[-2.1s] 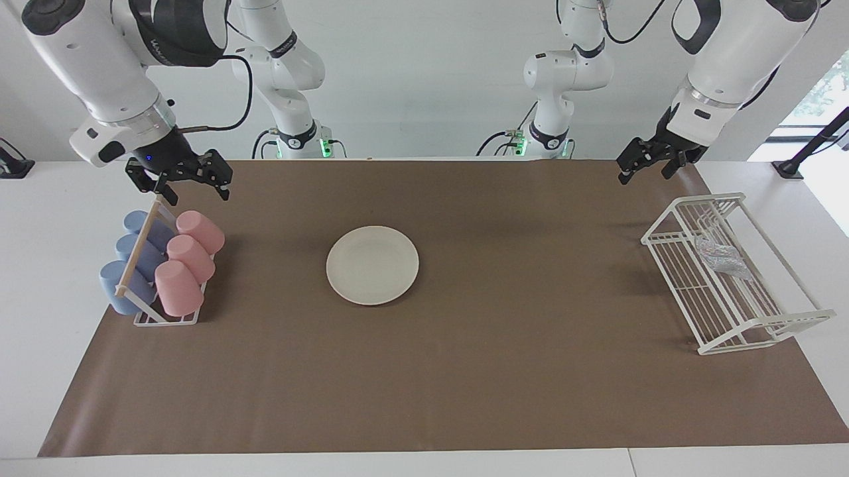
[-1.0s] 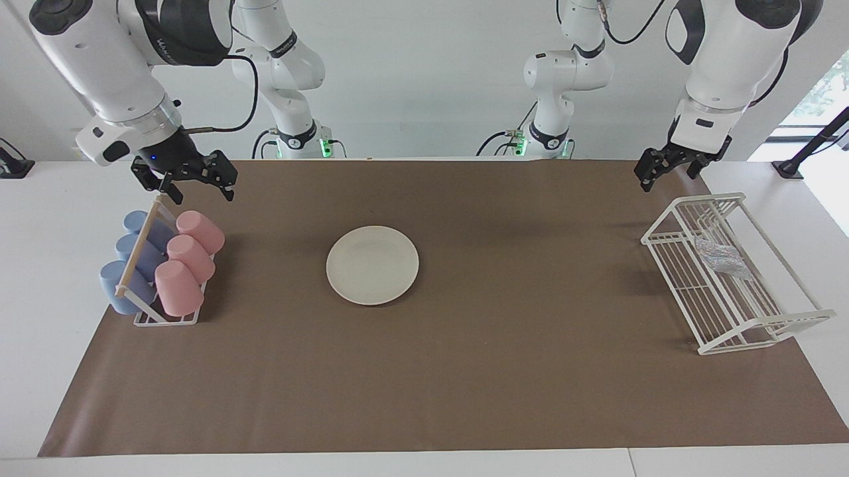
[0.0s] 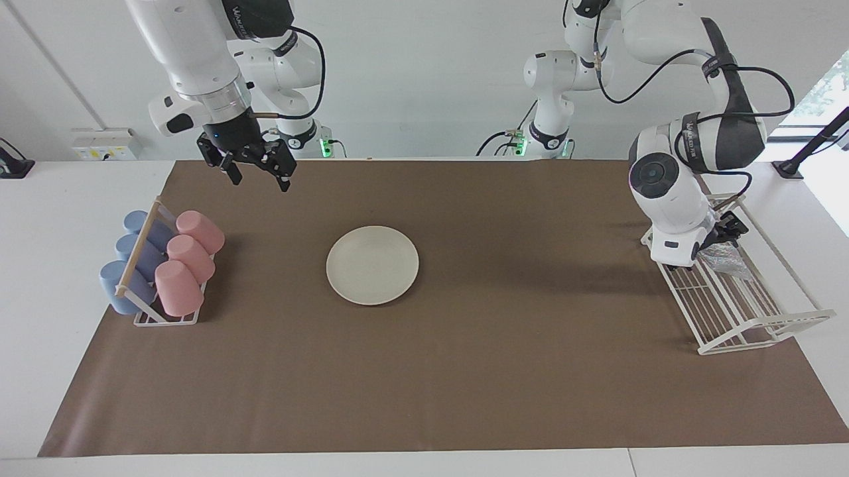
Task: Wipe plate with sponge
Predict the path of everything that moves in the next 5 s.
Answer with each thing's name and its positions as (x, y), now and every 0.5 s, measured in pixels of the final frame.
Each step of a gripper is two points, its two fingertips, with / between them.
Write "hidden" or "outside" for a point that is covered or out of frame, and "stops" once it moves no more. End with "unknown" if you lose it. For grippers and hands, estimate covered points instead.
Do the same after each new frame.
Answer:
silver mesh sponge: (723, 258) (723, 258) (727, 256) (730, 253) (643, 234) (580, 211) (535, 195) (504, 188) (490, 185) (482, 183) (479, 182)
robot's left gripper: (689, 266)/(731, 244) (694, 263)/(723, 247) (713, 255)/(716, 254) (701, 240)/(703, 239) (630, 221)/(632, 220) (578, 201)/(580, 201) (540, 180)/(540, 181) (506, 174)/(506, 176) (492, 170)/(492, 171) stops
robot's right gripper: (241, 181)/(285, 189) (279, 170)/(318, 183) (325, 167)/(361, 183) (384, 191)/(419, 212) (400, 182)/(431, 206) (405, 176)/(429, 204) (412, 172)/(434, 201) (425, 172)/(446, 201) (445, 163)/(463, 192) (458, 166)/(474, 194) (463, 164)/(479, 193)

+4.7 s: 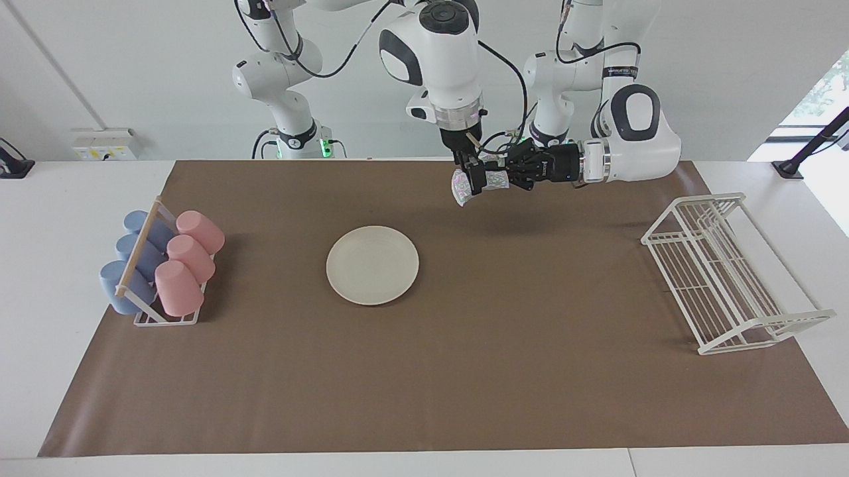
silver mesh sponge: (479, 182) (479, 182) (478, 182) (477, 182) (461, 191) (413, 233) (399, 243) (394, 246) (372, 255) (374, 255) (386, 253)
robot's left gripper: (488, 167)/(488, 169) (488, 166)/(488, 168) (487, 165)/(487, 167) (487, 160)/(487, 171) (493, 150)/(494, 179) (507, 160)/(511, 188) (525, 177)/(537, 200) (541, 190)/(561, 210) (555, 203)/(580, 218) (561, 206)/(588, 218) (564, 211)/(591, 222)
robot's right gripper: (460, 166)/(476, 195) (464, 165)/(479, 193) (470, 180)/(475, 188) (471, 182)/(473, 186) (459, 190)/(462, 193) (407, 238)/(409, 241) (390, 249)/(391, 251) (387, 251)/(388, 254) (368, 260)/(370, 263) (355, 266)/(357, 268) (388, 259)/(389, 262)

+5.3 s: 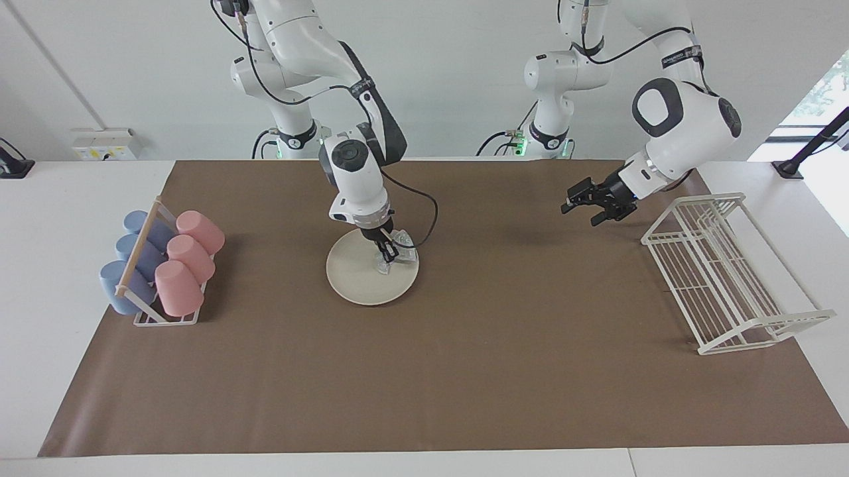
silver mesh sponge: (395, 252) (352, 270) (359, 268) (395, 254) (410, 242) (440, 213) (473, 183) stops
robot's left gripper: (565, 212)/(592, 223) (565, 212)/(593, 224) (566, 213)/(593, 224) (566, 215)/(593, 225) (558, 214)/(585, 224) (527, 201)/(544, 216) (509, 182)/(517, 200) (492, 174)/(501, 194) (486, 178)/(493, 190) (486, 183)/(486, 184) (486, 183)/(487, 185)
robot's right gripper: (385, 261)/(387, 263) (348, 277)/(350, 279) (352, 275)/(354, 278) (393, 259)/(395, 262) (395, 259)/(396, 261) (420, 225)/(421, 229) (468, 188)/(470, 191) (466, 191)/(467, 194) stops

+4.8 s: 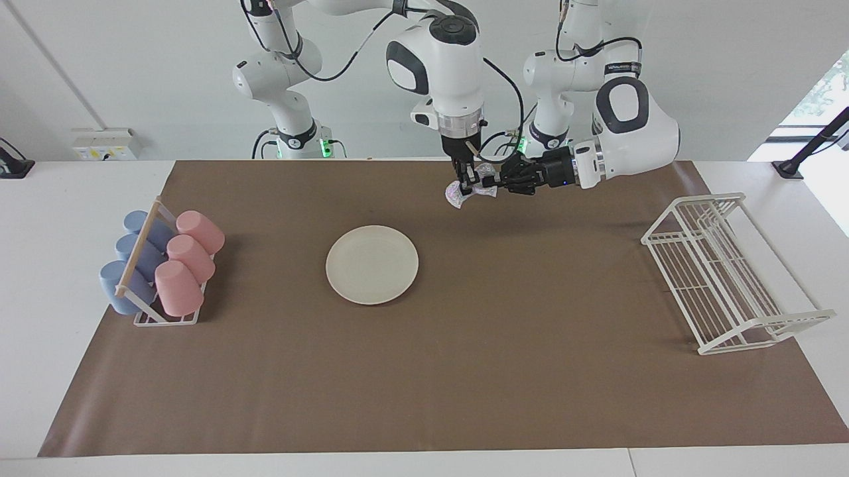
silver mesh sponge: (472, 186) (478, 189) (499, 199) (544, 211) (599, 209) (665, 198) (711, 214) (740, 248) (733, 260) (730, 265) (731, 266)
robot's left gripper: (486, 183)/(487, 184) (490, 185)/(490, 187) (512, 199)/(514, 200) (544, 209)/(546, 209) (594, 198)/(596, 198) (654, 194)/(656, 193) (699, 208)/(701, 207) (728, 249)/(730, 247) (721, 260)/(723, 258) (711, 270)/(731, 254) (694, 277)/(728, 248)
robot's right gripper: (465, 192)/(466, 195) (423, 190)/(440, 213) (311, 182)/(346, 201) (252, 174)/(293, 185) (207, 180)/(253, 183) (201, 182)/(249, 180) (191, 182)/(240, 179) (191, 186)/(241, 183) (195, 195)/(243, 191) stops

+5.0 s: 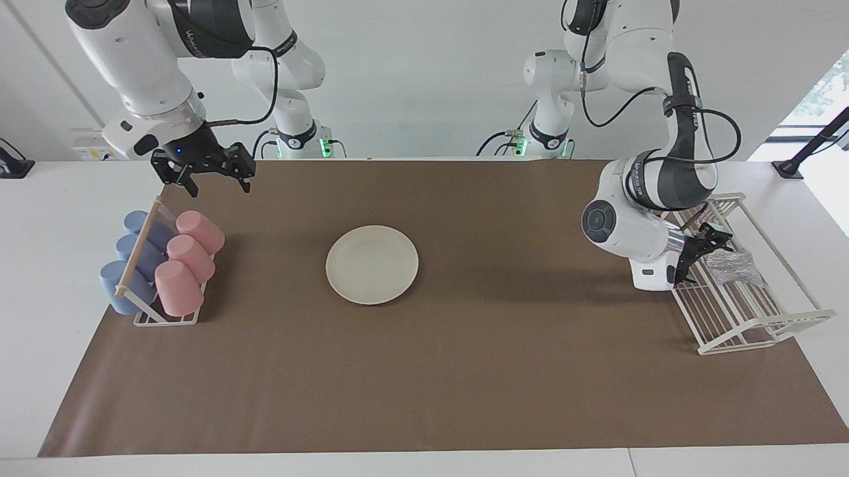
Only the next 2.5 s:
robot's left gripper: (694, 277)/(727, 248) (685, 257)/(723, 229) (677, 207)/(716, 189) (641, 166)/(679, 158) (626, 178)/(664, 171) (635, 179)/(675, 170)

